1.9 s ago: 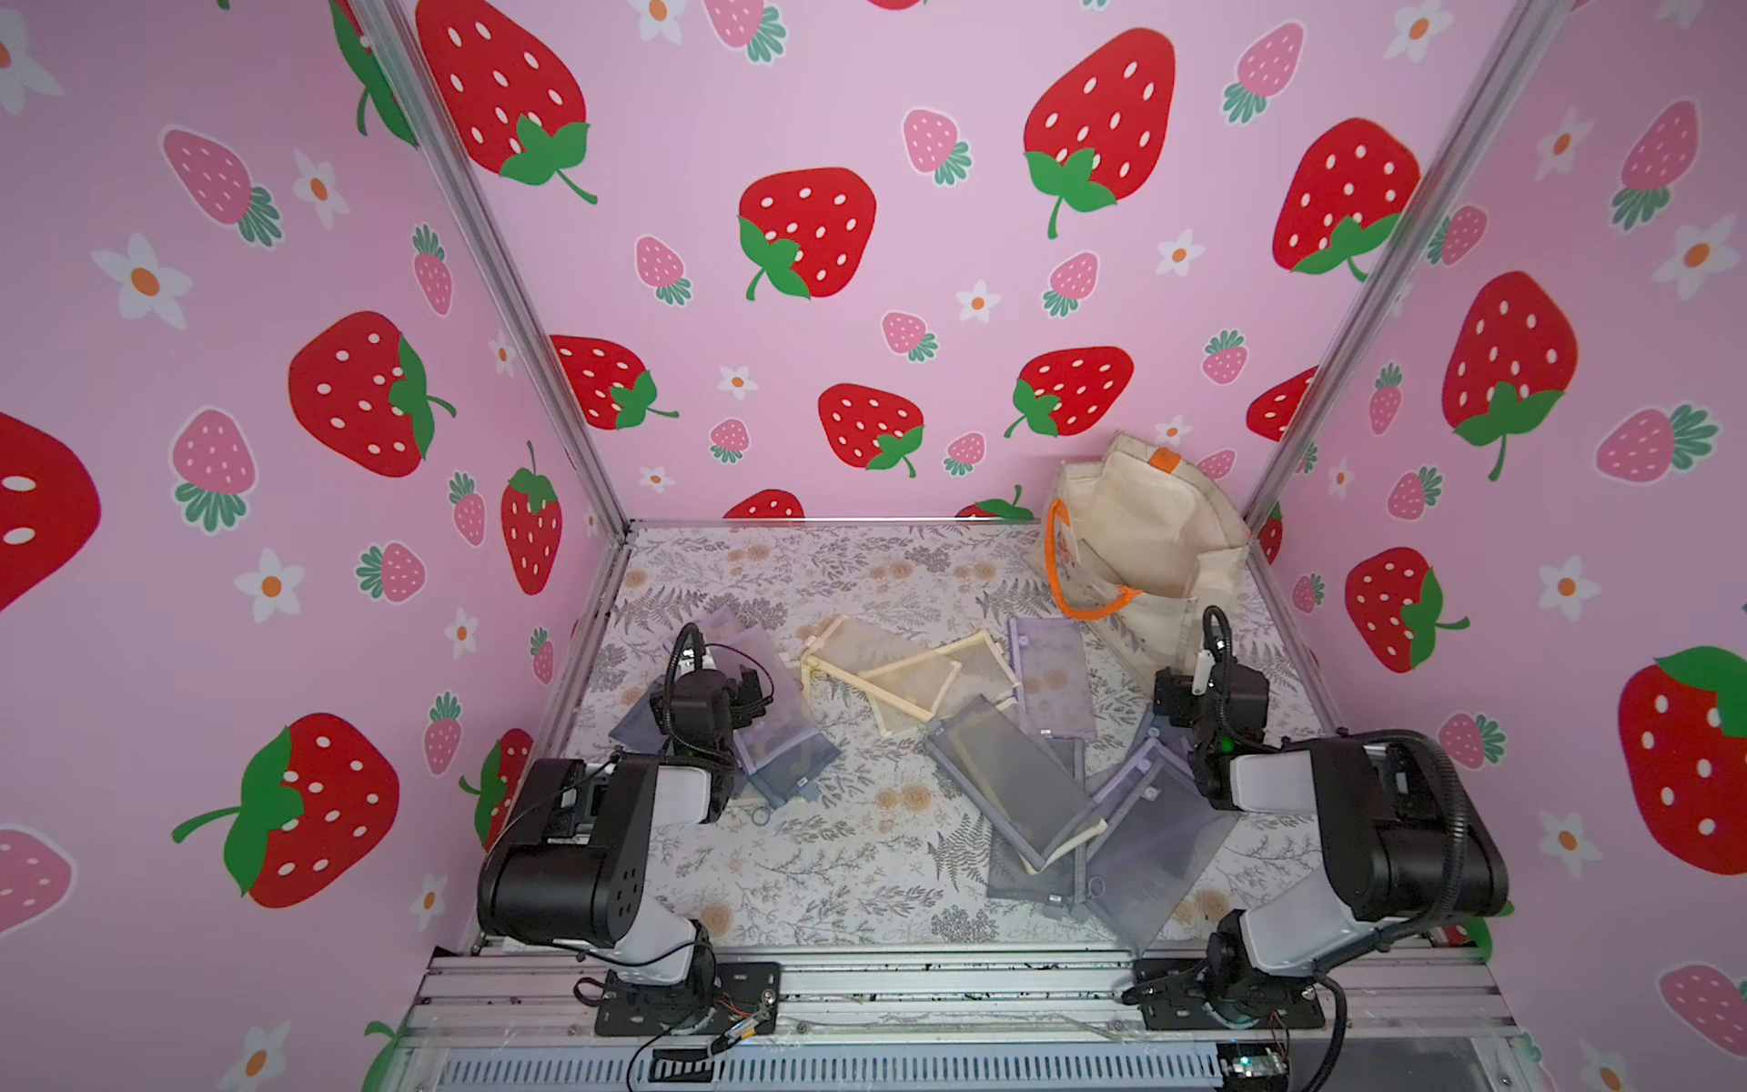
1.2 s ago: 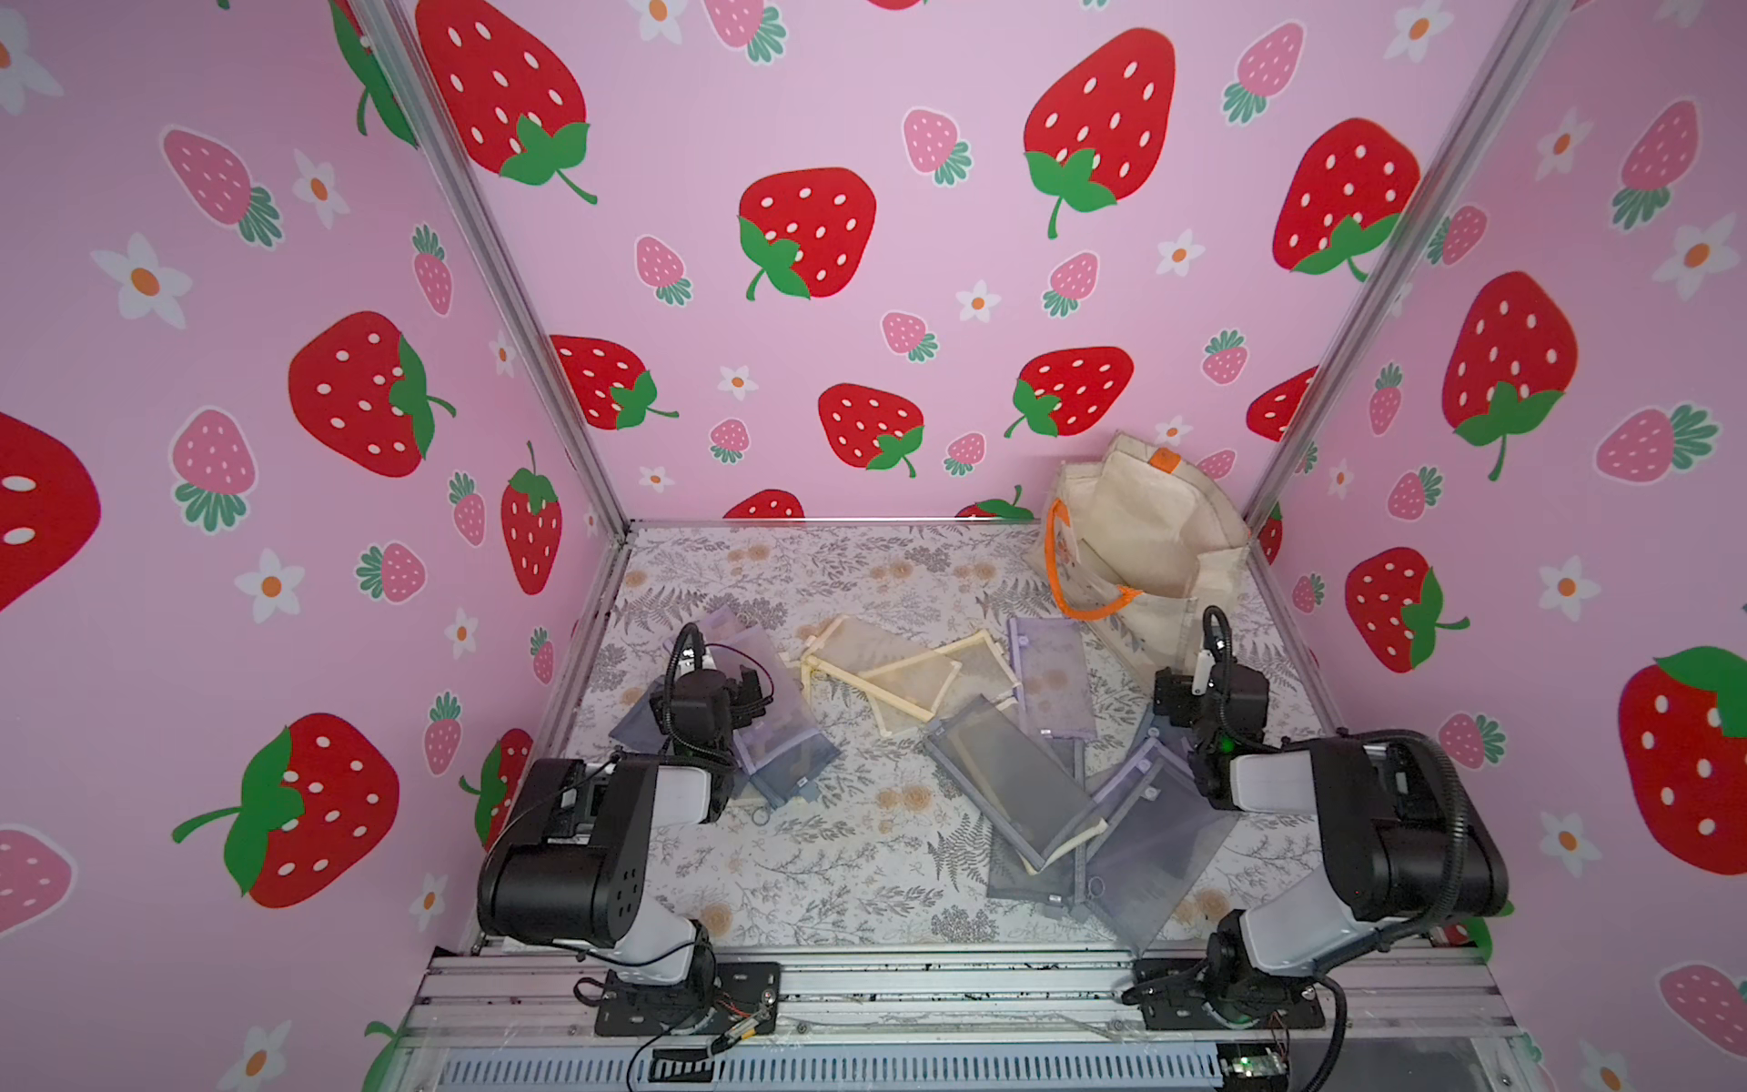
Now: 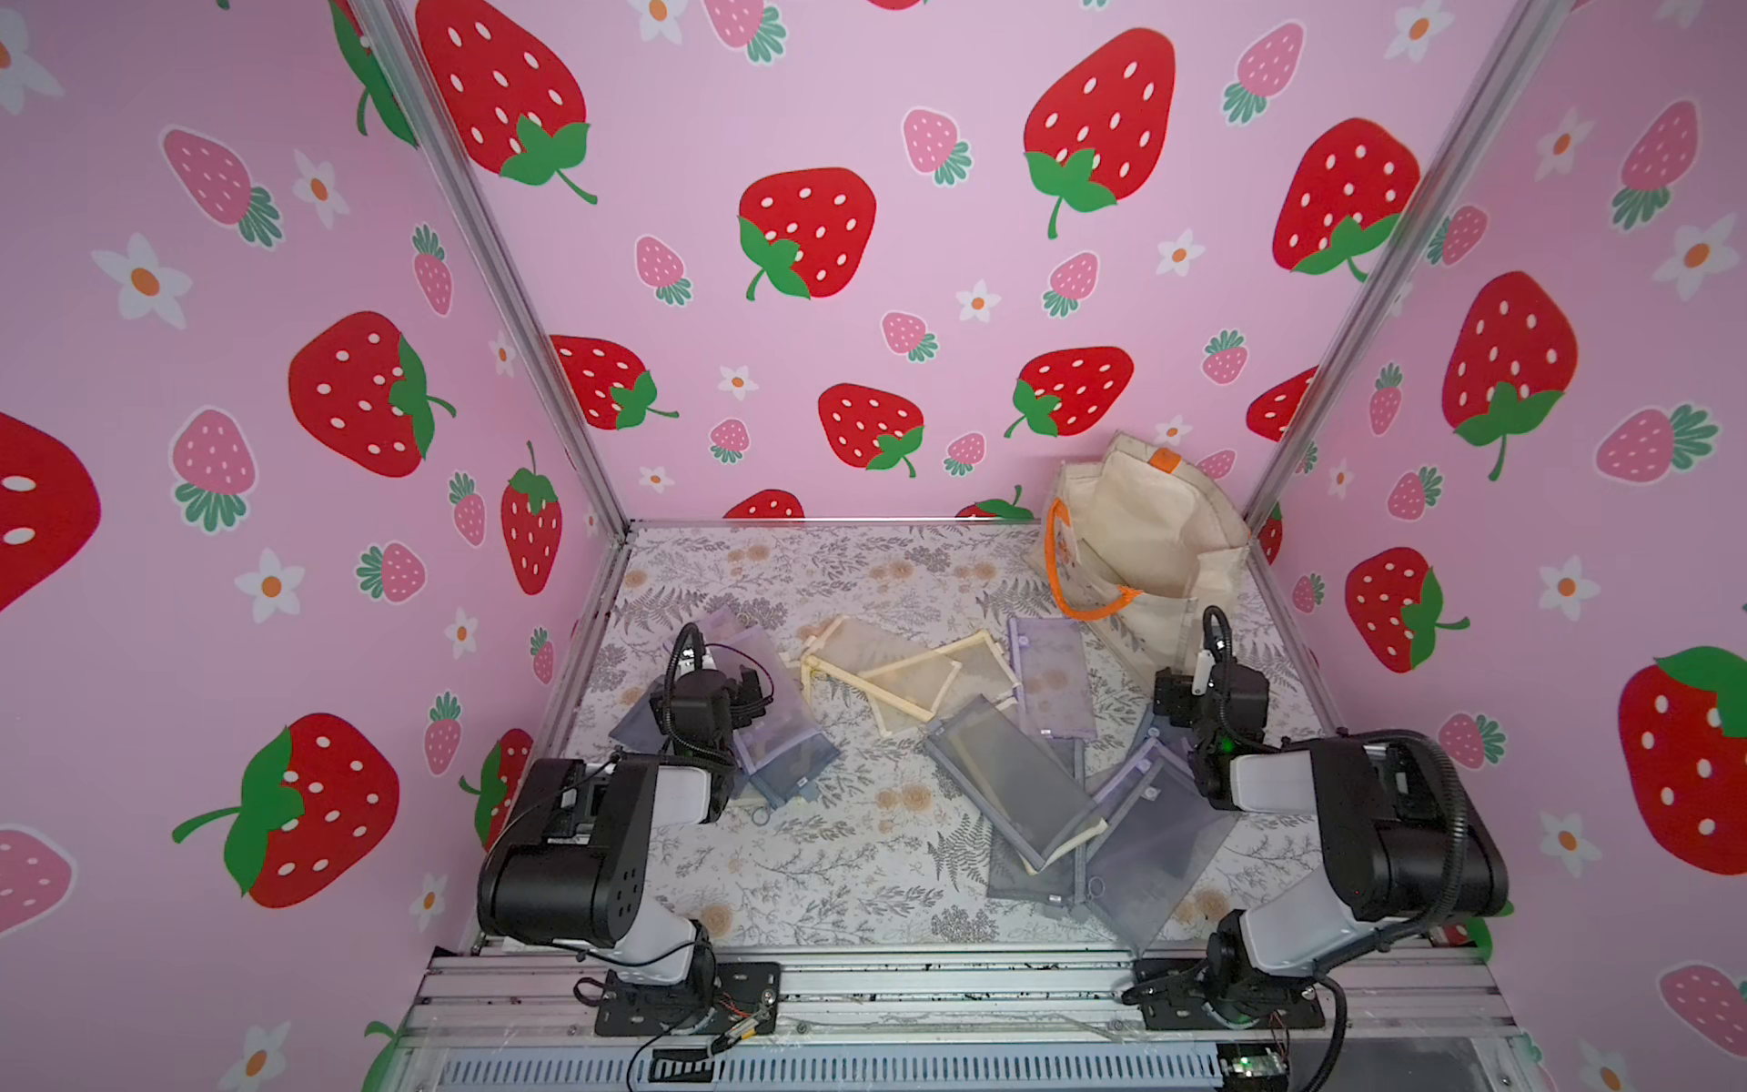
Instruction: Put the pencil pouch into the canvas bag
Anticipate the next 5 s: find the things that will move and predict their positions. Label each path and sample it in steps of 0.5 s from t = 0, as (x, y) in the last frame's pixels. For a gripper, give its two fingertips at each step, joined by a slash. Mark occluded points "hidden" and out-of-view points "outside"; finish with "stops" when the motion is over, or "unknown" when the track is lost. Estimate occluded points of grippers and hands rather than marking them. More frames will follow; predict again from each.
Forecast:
grey mesh pouch: (1010, 778) (1010, 778) (1010, 778) (1010, 778) (1010, 778) (1010, 775) (999, 753) (998, 752) (997, 750) (996, 748) (1071, 644)
robot's left gripper: (676, 685)/(741, 671) (671, 668)/(738, 654) (745, 660)/(815, 645) (894, 788)/(959, 791) (935, 801)/(980, 793) (950, 786)/(976, 778) (955, 756)/(956, 755) (954, 739)/(956, 740) (962, 740)/(963, 741) (948, 727)/(968, 740) (871, 726)/(923, 736)
robot's right gripper: (1171, 672)/(1241, 678) (1175, 652)/(1249, 658) (1163, 660)/(1241, 666) (1037, 756)/(1093, 736) (1011, 773)/(1050, 759) (1003, 788)/(1030, 777) (991, 771)/(1017, 759) (1012, 721)/(1031, 701) (1002, 728)/(1004, 717) (1001, 719)/(1002, 718) (1092, 499)/(1094, 497)

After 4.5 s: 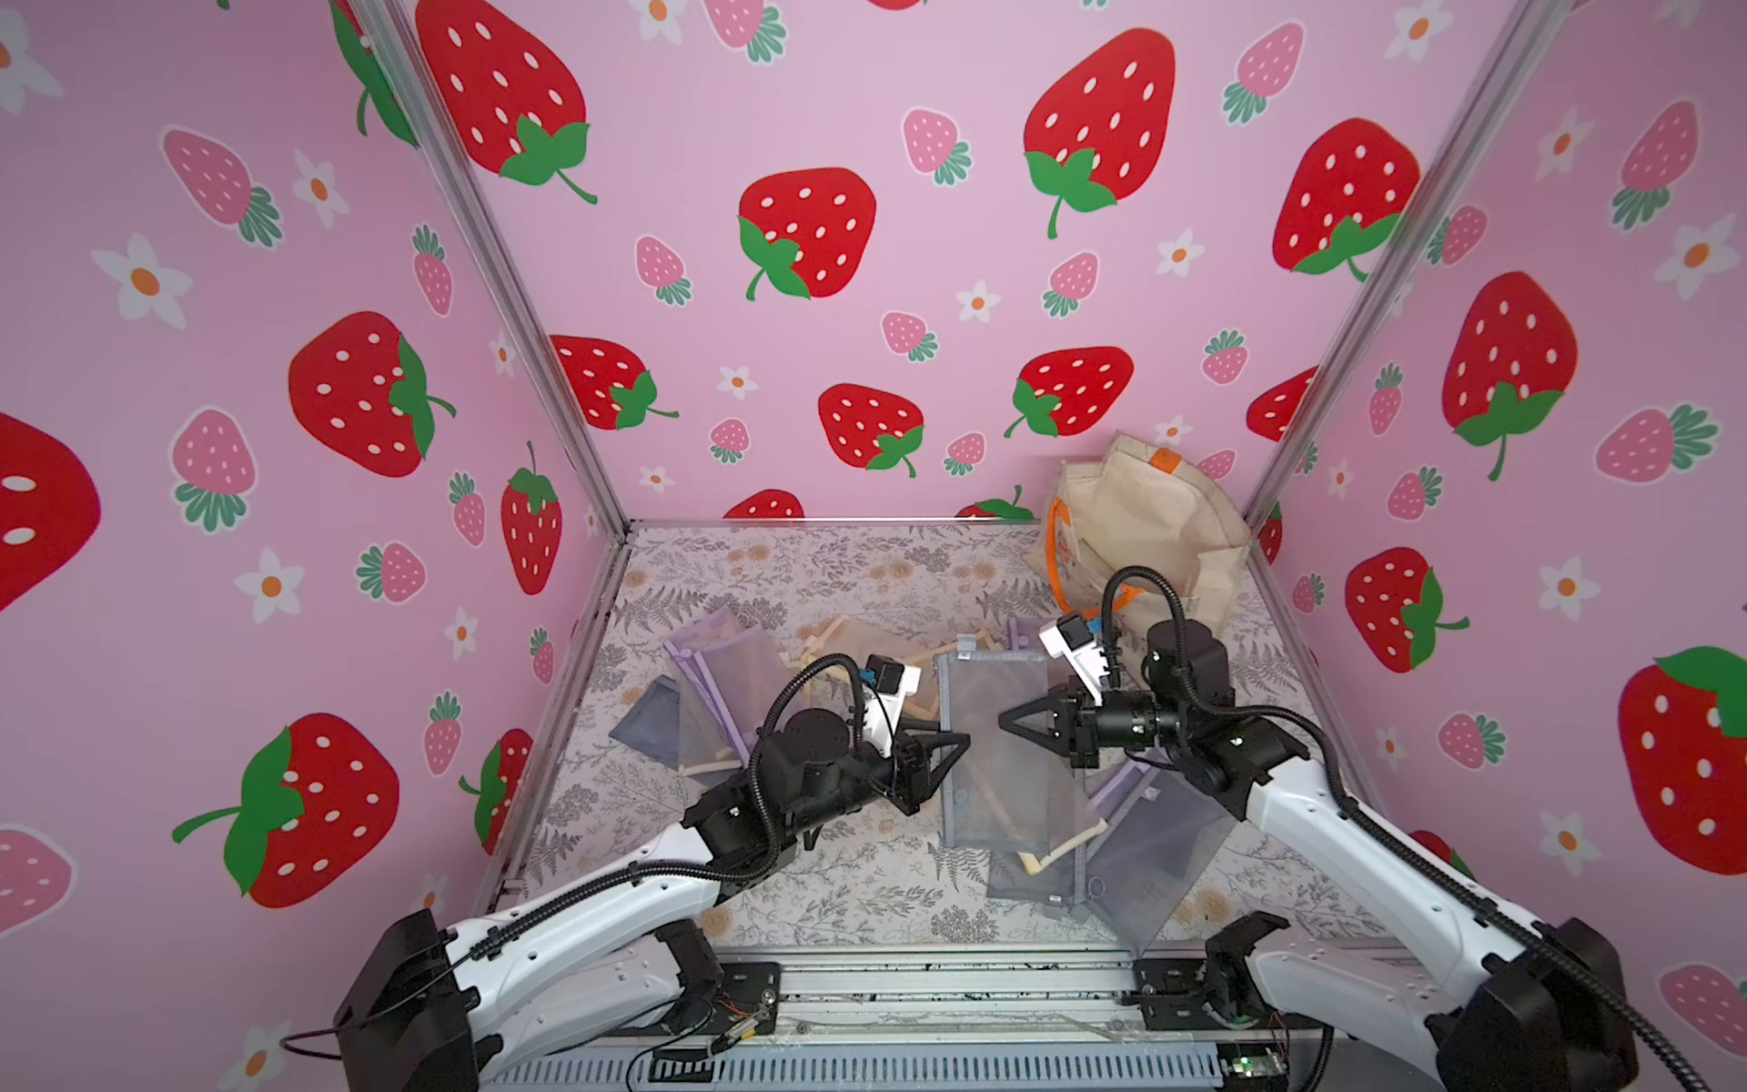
grey mesh pouch: (996, 748) (1071, 644) (1145, 540) (1146, 543) (1146, 557) hidden hidden hidden hidden hidden hidden
cream mesh pouch: (1026, 784) (1026, 784) (1026, 784) (1026, 784) (1026, 784) (1026, 784) (1026, 784) (1026, 784) (1026, 784) (1025, 779) (1033, 737)
robot's left gripper: (948, 727)/(968, 740) (871, 726)/(923, 736) (877, 731)/(928, 743) (868, 731)/(918, 742) (866, 728)/(916, 739) (867, 740)/(919, 748) (911, 790)/(957, 792) (950, 800)/(989, 798) (967, 792)/(1000, 787) (976, 785)/(995, 782) (980, 779)/(997, 777)
robot's right gripper: (1001, 719)/(1002, 717) (1092, 498)/(1094, 497) (1136, 481)/(1139, 479) (1135, 531)/(1137, 529) (1131, 541)/(1133, 539) (1106, 549)/(1145, 528) (1054, 720)/(1089, 700) (1034, 767)/(1067, 756) (1028, 776)/(1065, 766) (1013, 776)/(1038, 770) (1018, 772)/(1020, 771)

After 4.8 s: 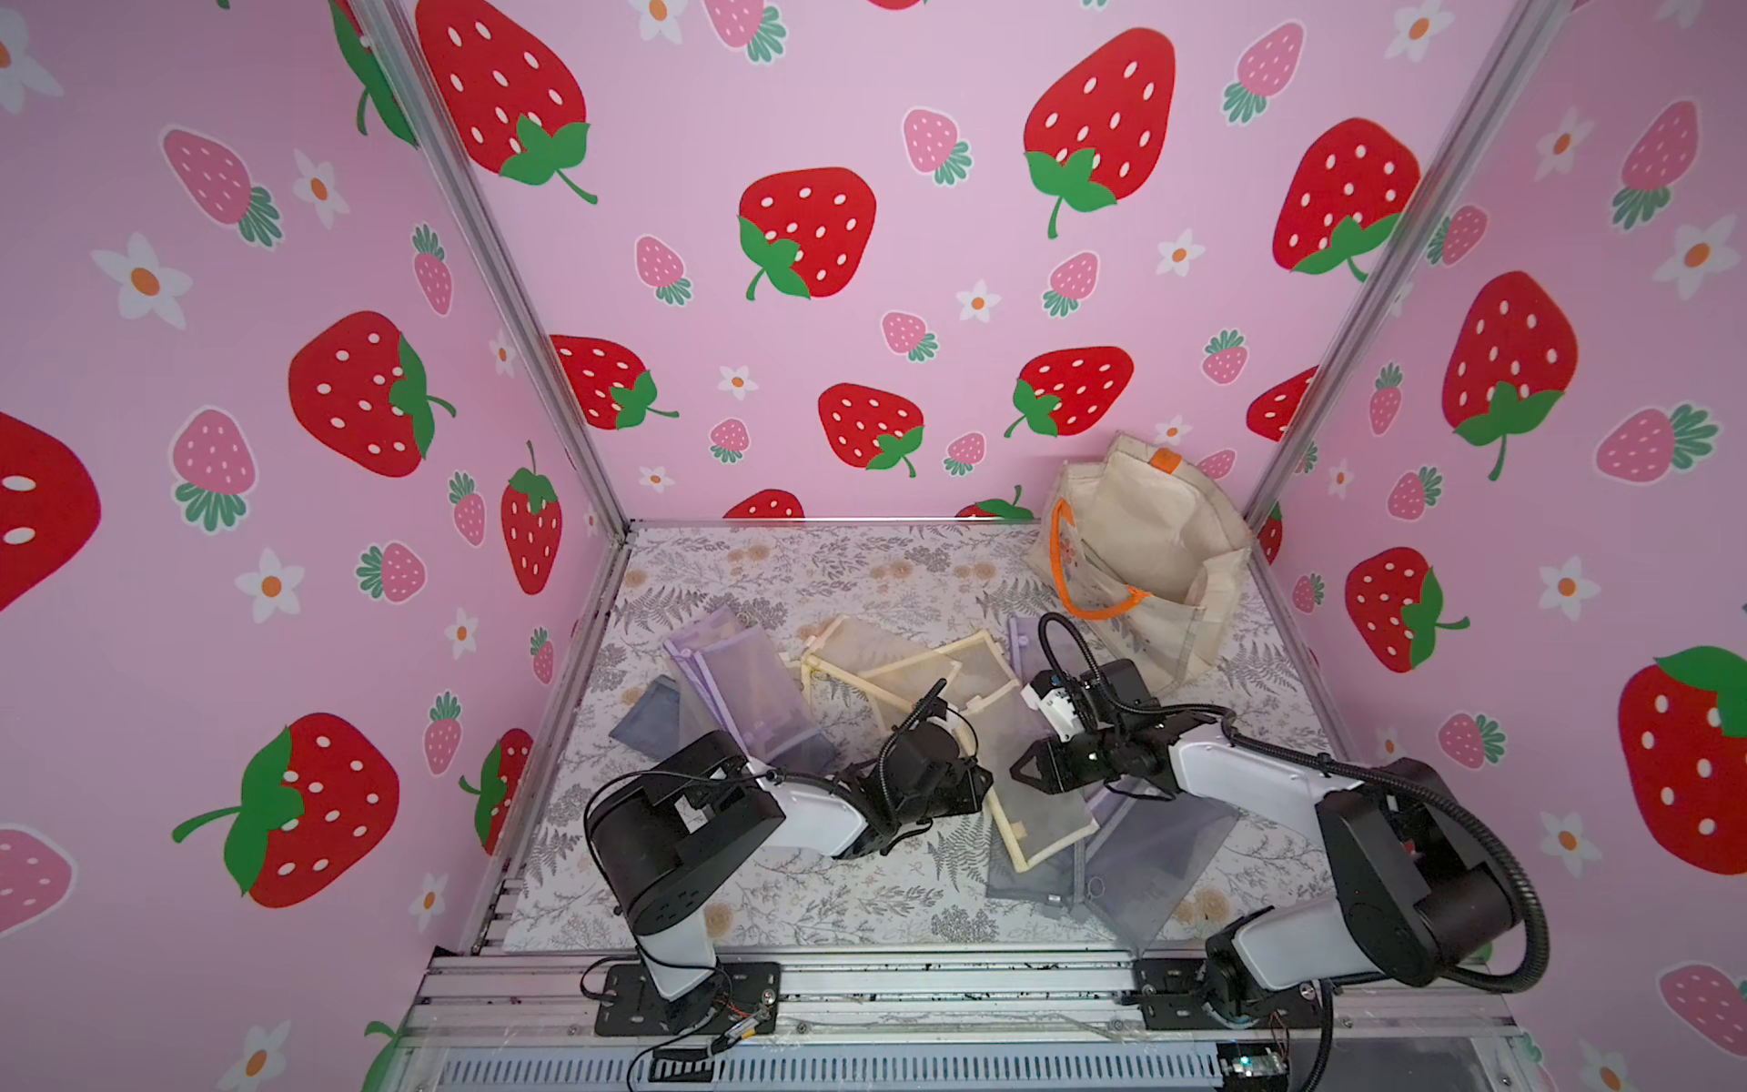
cream mesh pouch: (1024, 775) (1047, 680) (1117, 524) (1152, 516) (1154, 528) (1143, 548) (1141, 557) hidden hidden hidden hidden
robot's left gripper: (984, 781)/(993, 779) (954, 762)/(1001, 763) (936, 762)/(987, 770) (940, 764)/(991, 774) (931, 758)/(980, 766) (928, 755)/(977, 761) (925, 757)/(974, 764) (911, 753)/(964, 761) (909, 749)/(965, 761) (932, 771)/(984, 784) (962, 808)/(1009, 819)
robot's right gripper: (1011, 775)/(1024, 772) (1033, 706)/(1035, 705) (1119, 531)/(1122, 529) (1163, 506)/(1166, 504) (1147, 521)/(1149, 520) (1140, 544)/(1142, 542) (1115, 572)/(1134, 561) (1124, 539)/(1186, 514) (1110, 590)/(1178, 566) (1071, 779)/(1126, 770) (1055, 811)/(1108, 808)

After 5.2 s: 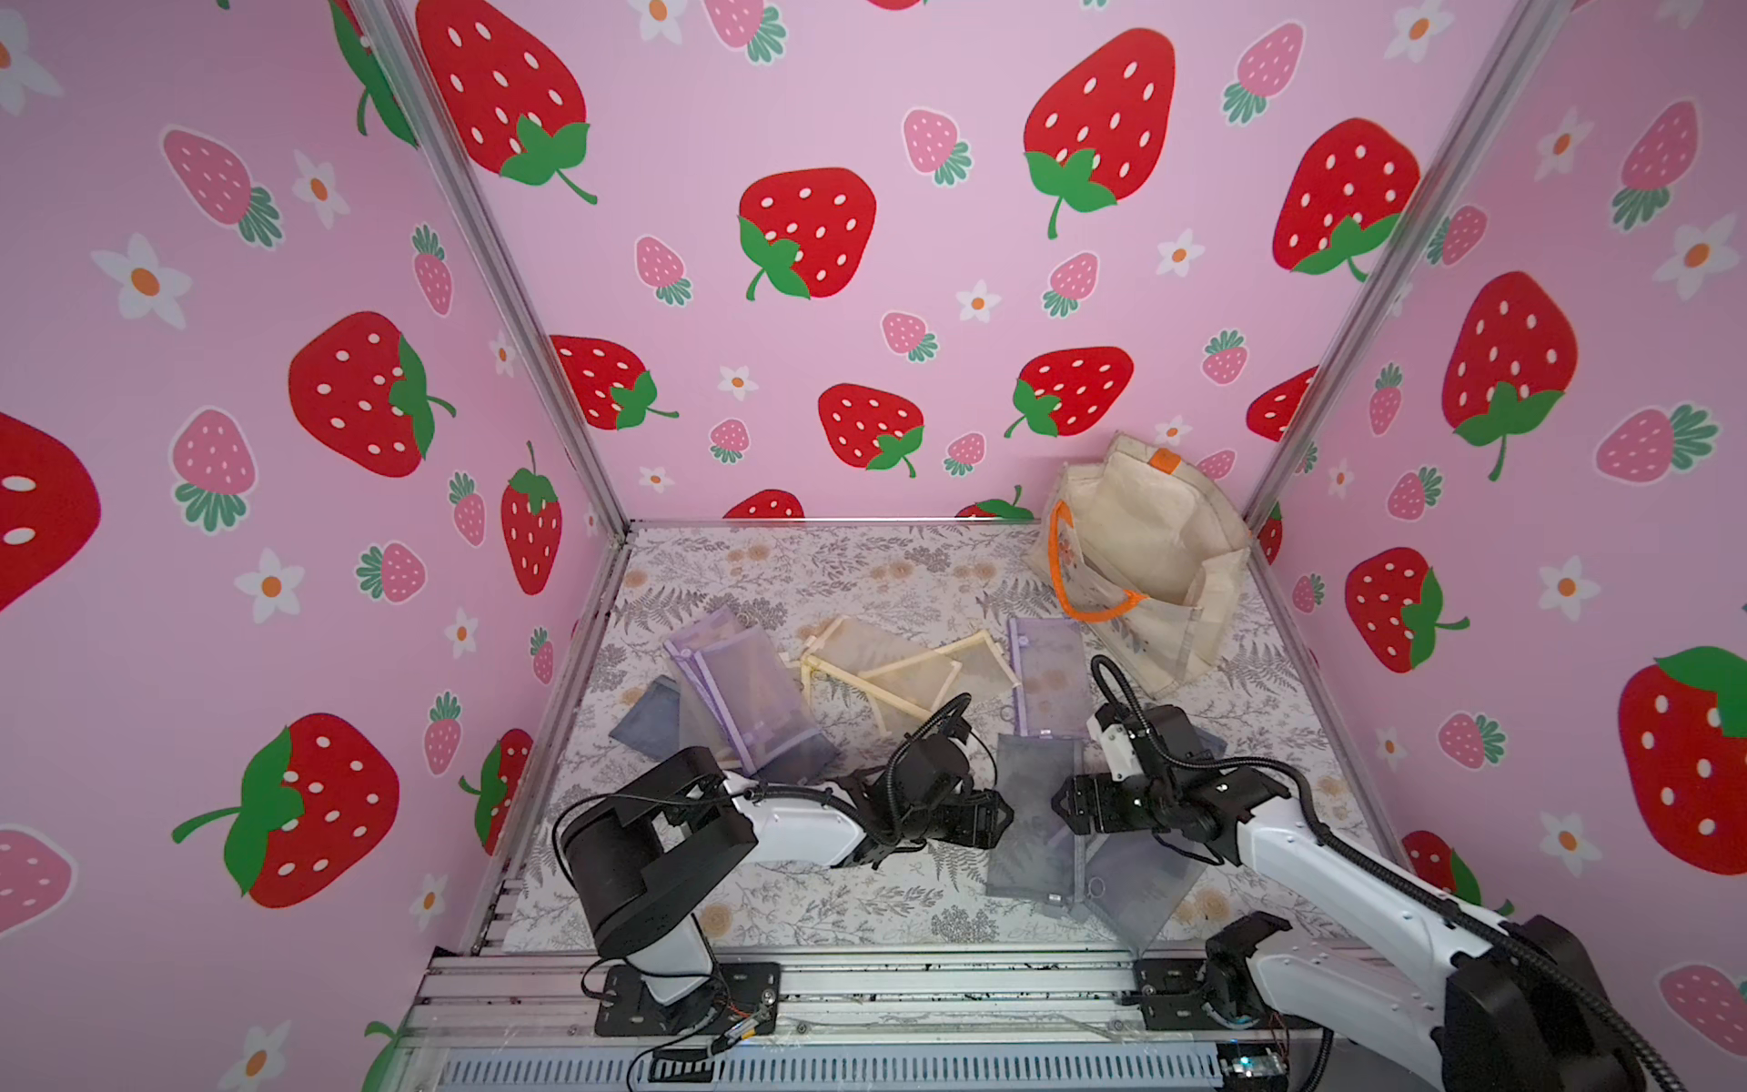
grey mesh pouch: (1037, 816) (1037, 816) (1034, 816) (1038, 814) (1048, 773) (1074, 649) (1121, 529) (1162, 500) (1151, 524) stops
robot's left gripper: (967, 808)/(1012, 816) (977, 805)/(1017, 808) (994, 810)/(1014, 810) (996, 813)/(1004, 814) (987, 795)/(1014, 798) (930, 767)/(994, 782) (901, 753)/(965, 766) (880, 750)/(942, 757) stops
robot's right gripper: (1053, 805)/(1106, 801) (1044, 784)/(1090, 782) (1029, 782)/(1065, 781) (1027, 779)/(1050, 779) (1037, 767)/(1039, 767) (1066, 632)/(1068, 630) (1128, 470)/(1132, 468) (1135, 490)/(1137, 488) (1143, 517)/(1145, 515) (1138, 525)/(1140, 523) (1141, 509)/(1143, 508)

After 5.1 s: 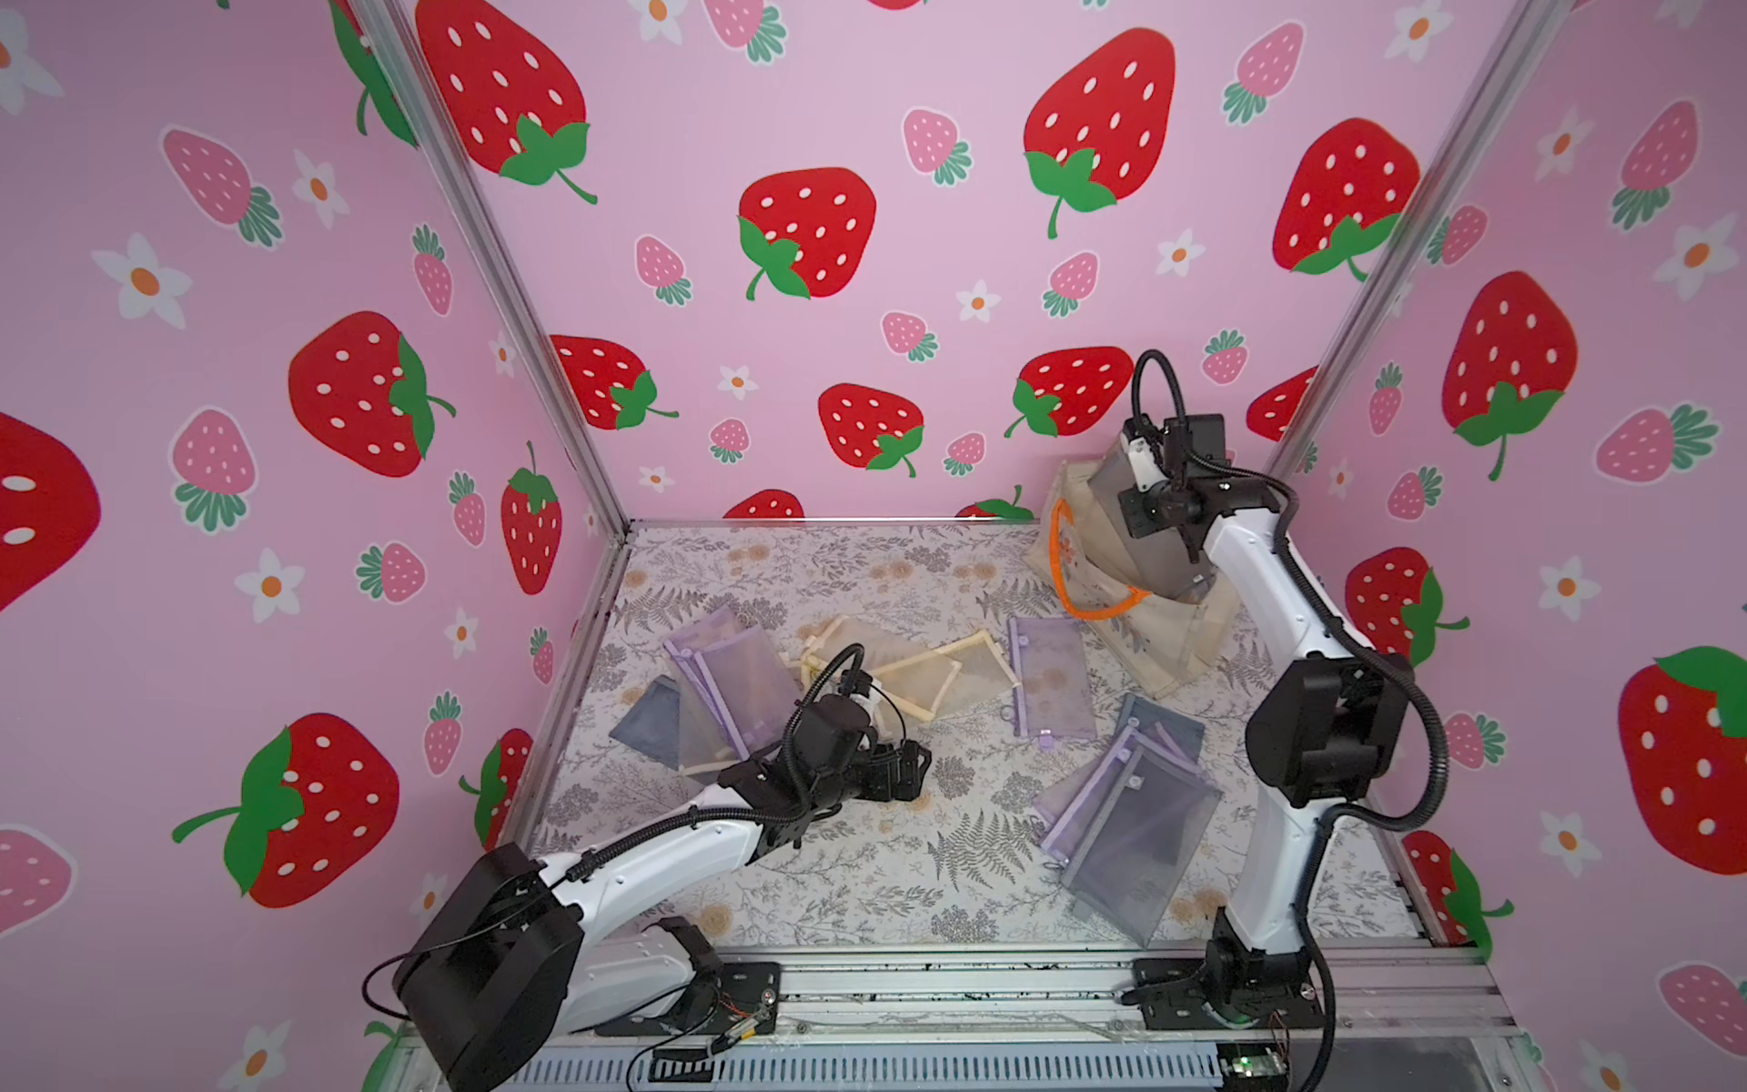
grey mesh pouch: (1144, 841) (1144, 841) (1144, 841) (1144, 841) (1139, 840) (1103, 835) (1030, 818) (991, 806) stops
purple mesh pouch: (1125, 811) (1125, 811) (1125, 811) (1125, 811) (1120, 810) (1088, 805) (1016, 793) (977, 787) stops
blue mesh pouch: (1149, 753) (1149, 753) (1149, 753) (1149, 753) (1145, 753) (1116, 750) (1043, 738) (991, 732) stops
small lilac mesh pouch: (1051, 677) (1051, 677) (1051, 677) (1051, 677) (1050, 677) (1039, 673) (1003, 658) (979, 661) stops
cream mesh pouch: (936, 682) (936, 682) (936, 682) (936, 682) (936, 682) (936, 681) (924, 664) (910, 645) stops
robot's left gripper: (867, 752)/(928, 757) (863, 753)/(924, 756) (861, 754)/(921, 757) (890, 761)/(951, 771) (1065, 779)/(1122, 816) (1080, 790)/(1120, 822) (944, 778)/(986, 793) (930, 788)/(967, 793) (927, 791)/(973, 801) (940, 778)/(976, 786) (954, 785)/(984, 790)
robot's right gripper: (1142, 501)/(1144, 500) (1128, 521)/(1136, 518) (1123, 547)/(1151, 538) (1116, 601)/(1160, 587) (1165, 659)/(1215, 662) (1212, 642)/(1258, 654) (1155, 685)/(1193, 692) (1048, 783)/(1083, 776) (1029, 794)/(1060, 791) (1022, 796)/(1046, 793) (1017, 794)/(1039, 792)

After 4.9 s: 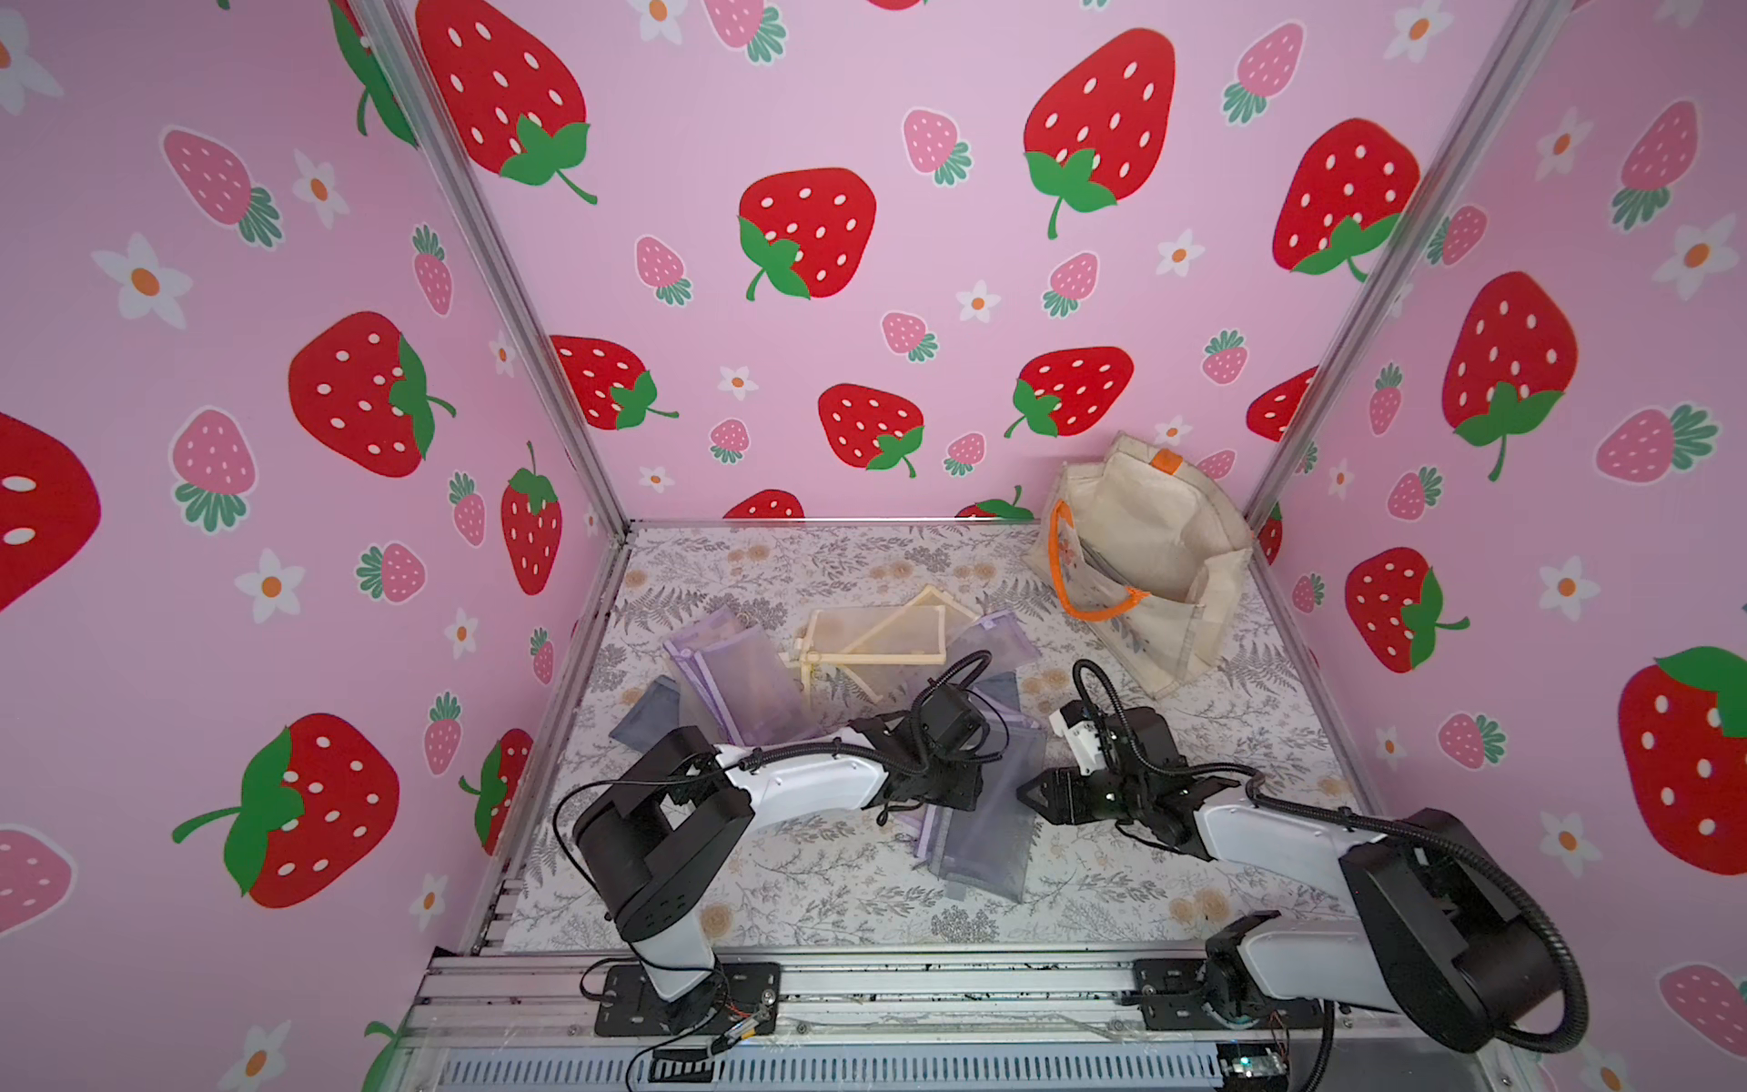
grey mesh pouch: (994, 808) (1004, 812) (1020, 804) (1064, 753) (1103, 647) (1142, 541) (1157, 504) (1152, 526) (1146, 549) hidden hidden
robot's right gripper: (1017, 795)/(1040, 793) (1017, 791)/(1031, 790) (1027, 776)/(1029, 775) (1060, 724)/(1062, 723) (1091, 574)/(1094, 572) (1158, 434)/(1161, 432) (1134, 516)/(1136, 514) (1146, 521)/(1148, 520) (1113, 547)/(1122, 541) (1104, 539)/(1121, 532) (1080, 581)/(1118, 564)

